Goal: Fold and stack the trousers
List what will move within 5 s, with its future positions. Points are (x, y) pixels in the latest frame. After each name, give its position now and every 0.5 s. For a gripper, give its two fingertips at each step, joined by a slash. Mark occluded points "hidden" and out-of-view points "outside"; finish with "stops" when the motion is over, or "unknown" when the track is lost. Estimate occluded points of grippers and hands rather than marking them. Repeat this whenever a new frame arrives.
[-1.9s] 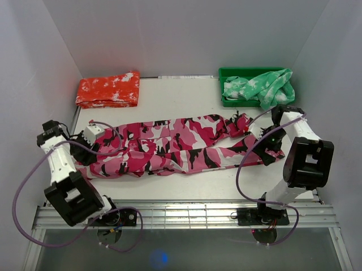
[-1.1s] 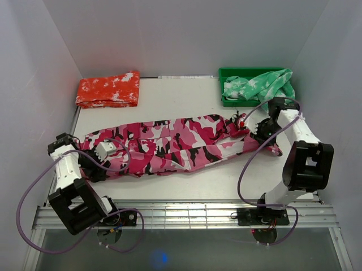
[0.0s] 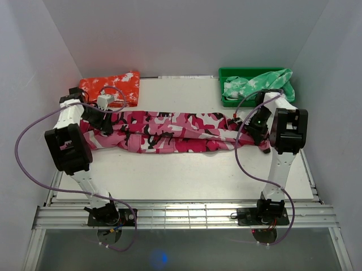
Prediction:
robot's left gripper: (106, 128)/(113, 131) (80, 144)/(91, 145) (96, 141)/(98, 143) (97, 105)/(97, 105) (88, 144)/(99, 145) (93, 151)/(104, 149) (95, 143)/(95, 143) (85, 124)/(85, 124) (110, 127)/(110, 127) (87, 117)/(101, 118) (82, 153)/(94, 148)
robot's right gripper: (258, 145)/(258, 145) (265, 133)/(269, 126) (244, 131)/(247, 124) (242, 130)/(244, 124) (230, 131)/(234, 121) (210, 128)/(214, 119) (211, 130)/(215, 123) (211, 129)/(215, 123) (212, 131)/(215, 124) (231, 124)/(236, 115) (247, 161)/(248, 155)

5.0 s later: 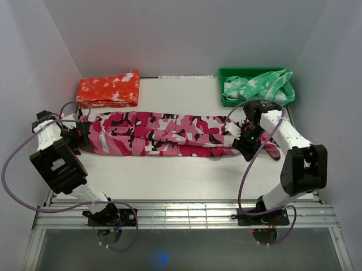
pink camouflage trousers: (173, 135) (173, 135) (173, 135) (172, 136) (170, 137) (168, 147) (166, 157) (165, 161) stops
robot's left gripper: (80, 153)/(93, 148) (83, 149)/(95, 144) (83, 149)/(95, 143) (84, 151)/(93, 146) (86, 158)/(86, 158) (79, 167)/(79, 167) (49, 165)/(67, 167) (86, 155)/(100, 155) (112, 139)/(124, 144) (114, 138)/(126, 142) (115, 138)/(126, 141)
robot's right gripper: (247, 161)/(248, 154) (242, 163)/(245, 153) (237, 154)/(240, 143) (237, 148)/(237, 148) (242, 150)/(242, 150) (254, 164)/(254, 164) (273, 171)/(273, 154) (287, 184)/(286, 169) (282, 190)/(280, 174) (278, 189)/(278, 189) (290, 158)/(290, 158)

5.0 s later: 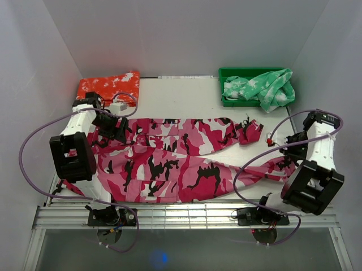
pink camouflage trousers: (165, 160) (165, 160) (165, 160) (165, 160) (164, 160) (159, 156) (158, 154) (158, 153) (159, 153) (165, 153) (168, 156)
robot's left gripper: (115, 139)/(126, 142) (164, 123)/(168, 134) (231, 144)/(229, 156) (245, 163)/(242, 173) (238, 167)/(237, 171) (229, 140)/(229, 140) (215, 136)/(221, 140) (204, 120)/(212, 123) (133, 111)/(145, 114) (111, 155)/(115, 157) (97, 170)/(97, 170)
robot's right gripper: (292, 160)/(292, 160) (285, 157)/(289, 150) (277, 148)/(283, 147) (262, 155)/(264, 155) (262, 166)/(264, 166) (264, 175)/(268, 175) (273, 154)/(282, 148) (243, 178)/(247, 165) (244, 163)/(244, 163) (280, 131)/(280, 131) (293, 156)/(293, 156)

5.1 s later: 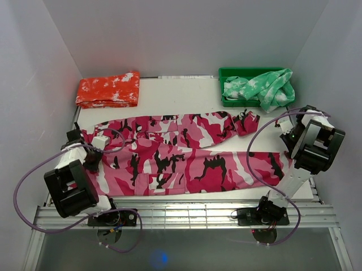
robot's left gripper: (96, 170)/(96, 170) (85, 159)/(90, 161) (88, 130)/(101, 133) (100, 139)/(110, 140) (101, 143)/(102, 143) (97, 139)/(107, 140) (111, 127)/(119, 128) (96, 127)/(105, 127) (93, 125)/(107, 128) (109, 174)/(117, 179) (105, 144)/(113, 150)
robot's right gripper: (293, 158)/(293, 158) (284, 143)/(294, 138) (236, 121)/(243, 111) (244, 124)/(247, 118) (282, 127)/(282, 127) (289, 114)/(302, 110) (263, 139)/(264, 139) (249, 134)/(258, 129) (259, 145)/(266, 139) (270, 175)/(275, 171) (254, 120)/(259, 115)

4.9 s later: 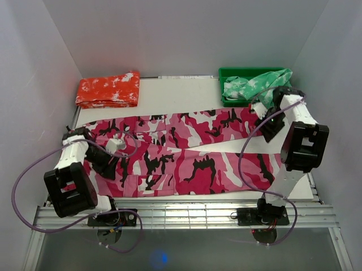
pink camouflage trousers: (170, 155) (170, 155) (172, 159) (174, 164) stops
robot's left gripper: (109, 173)/(115, 178) (108, 128)/(117, 130) (124, 140)/(131, 144) (130, 142)/(136, 145) (129, 142)/(136, 145) (129, 142)/(136, 145) (129, 142)/(136, 145) (129, 142)/(136, 146) (129, 144)/(136, 147) stops
robot's right gripper: (267, 142)/(271, 137) (244, 124)/(248, 120) (262, 148)/(267, 143) (277, 119)/(282, 115) (271, 141)/(277, 136) (275, 129)/(285, 124) (276, 151)/(280, 151) (248, 149)/(257, 140) (239, 139)/(248, 130) (227, 139)/(237, 133) (225, 136)/(232, 134)

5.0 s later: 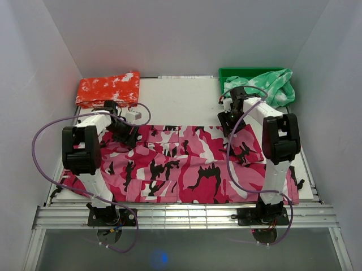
pink camouflage trousers: (171, 164) (172, 164) (173, 164) (174, 164) (174, 164) (174, 164) (174, 164) (175, 164) (175, 163) (175, 157) (175, 148)
robot's left gripper: (129, 145)/(136, 148) (127, 146)/(135, 149) (125, 145)/(133, 148) (125, 145)/(133, 148) (125, 146)/(133, 148) (123, 147)/(131, 149) (96, 102)/(108, 106) (82, 119)/(90, 126) (86, 125)/(92, 133) (91, 124)/(91, 124) (84, 115)/(84, 115)
robot's right gripper: (225, 136)/(234, 133) (237, 126)/(237, 126) (284, 133)/(290, 128) (288, 121)/(298, 112) (275, 123)/(282, 114) (272, 132)/(275, 123) (277, 132)/(277, 132) (279, 130)/(279, 130) (279, 127)/(279, 127) (281, 103)/(281, 103) (291, 82)/(291, 82)

